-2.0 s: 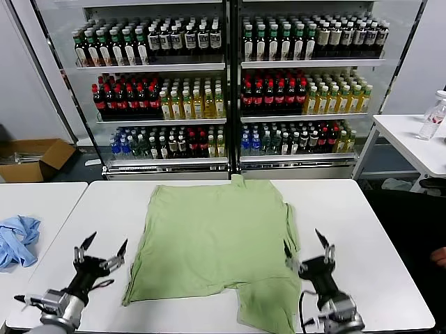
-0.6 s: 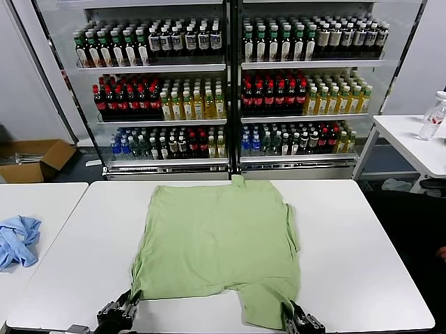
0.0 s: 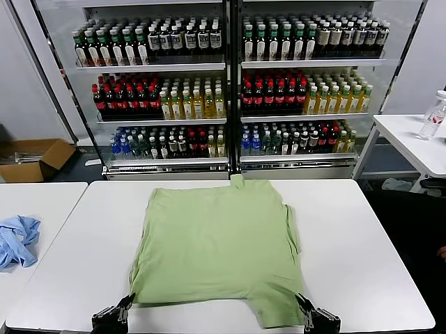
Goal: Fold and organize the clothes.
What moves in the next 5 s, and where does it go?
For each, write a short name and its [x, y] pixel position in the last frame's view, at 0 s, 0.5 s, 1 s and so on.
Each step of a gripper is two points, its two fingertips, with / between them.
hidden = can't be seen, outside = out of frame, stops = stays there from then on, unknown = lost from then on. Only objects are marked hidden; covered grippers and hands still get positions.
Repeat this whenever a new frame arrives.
green polo shirt: [220, 248] [217, 255] [218, 239] [218, 235] [219, 234] [219, 233] [219, 235] [223, 247] [228, 261] stops
robot's left gripper: [128, 297]/[130, 297] [118, 289]/[120, 289] [132, 250]/[133, 251] [140, 237]/[144, 237] [123, 237]/[142, 238] [120, 255]/[142, 256] [131, 262]/[137, 262] [132, 278]/[133, 278] [130, 292]/[135, 293] [122, 255]/[143, 260] [130, 226]/[153, 230]
robot's right gripper: [300, 301]/[298, 302] [302, 278]/[300, 279] [296, 249]/[294, 250] [285, 243]/[281, 244] [297, 248]/[277, 254] [297, 264]/[277, 269] [289, 268]/[285, 269] [307, 280]/[304, 281] [319, 284]/[307, 287] [315, 236]/[287, 242] [293, 202]/[268, 206]

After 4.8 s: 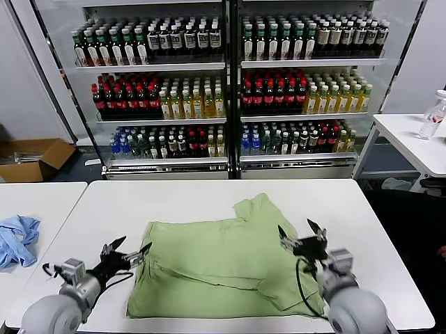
green polo shirt: [229, 264] [229, 264] [227, 264] [227, 264] [227, 264] [227, 269] [226, 277] [226, 282] stops
robot's left gripper: [127, 233]/[151, 238] [134, 220]/[156, 224] [139, 220]/[159, 223] [149, 223]/[157, 225] [150, 221]/[152, 221] [145, 234]/[146, 235] [143, 245]/[144, 246] [141, 254]/[143, 255] [133, 250]/[146, 253] [128, 263]/[153, 262] [136, 270]/[147, 269]
robot's right gripper: [301, 211]/[274, 215] [284, 195]/[261, 198] [274, 194]/[253, 196] [264, 196]/[255, 196] [266, 193]/[265, 193] [283, 211]/[281, 211] [299, 240]/[297, 240] [304, 264]/[302, 265] [320, 261]/[301, 264] [327, 263]/[295, 268] [326, 264]/[295, 270]

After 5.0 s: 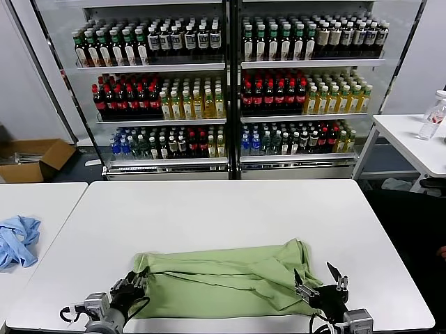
green polo shirt: [224, 282] [219, 282] [196, 276] [184, 271] [198, 270] [199, 271] [199, 271] [198, 271] [178, 269] [154, 259] [161, 253]
robot's left gripper: [136, 270]/[147, 269] [135, 262]/[136, 262] [77, 241]/[79, 241] [166, 239]/[167, 239] [214, 238]/[218, 238] [183, 240]/[203, 239] [139, 259]/[162, 258] [158, 264]/[166, 263] [137, 250]/[138, 250] [86, 222]/[87, 221] [196, 237]/[197, 237]
robot's right gripper: [326, 264]/[295, 270] [327, 262]/[295, 268] [329, 256]/[297, 261] [331, 254]/[298, 259] [329, 255]/[297, 260] stops

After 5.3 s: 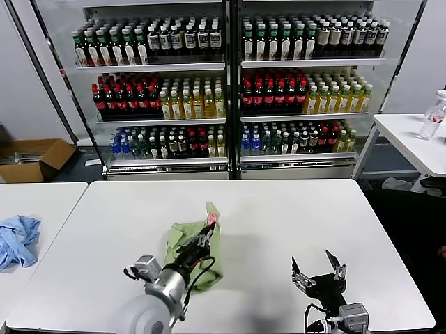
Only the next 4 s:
green polo shirt: [194, 252] [212, 257] [211, 257] [210, 257] [221, 257] [235, 257] [245, 258] stops
robot's left gripper: [213, 225]/[214, 225] [217, 217]/[231, 216] [145, 213]/[173, 215] [128, 213]/[156, 217] [124, 213]/[152, 217] [124, 213]/[152, 217] [127, 213]/[156, 220] [133, 208]/[162, 219] [127, 192]/[157, 205]
robot's right gripper: [326, 252]/[293, 258] [317, 249]/[286, 255] [273, 243]/[247, 248] [256, 248]/[242, 251] [246, 249]/[244, 250] [274, 244]/[272, 245] [295, 243]/[284, 245] [314, 221]/[288, 228] [322, 204]/[294, 212]

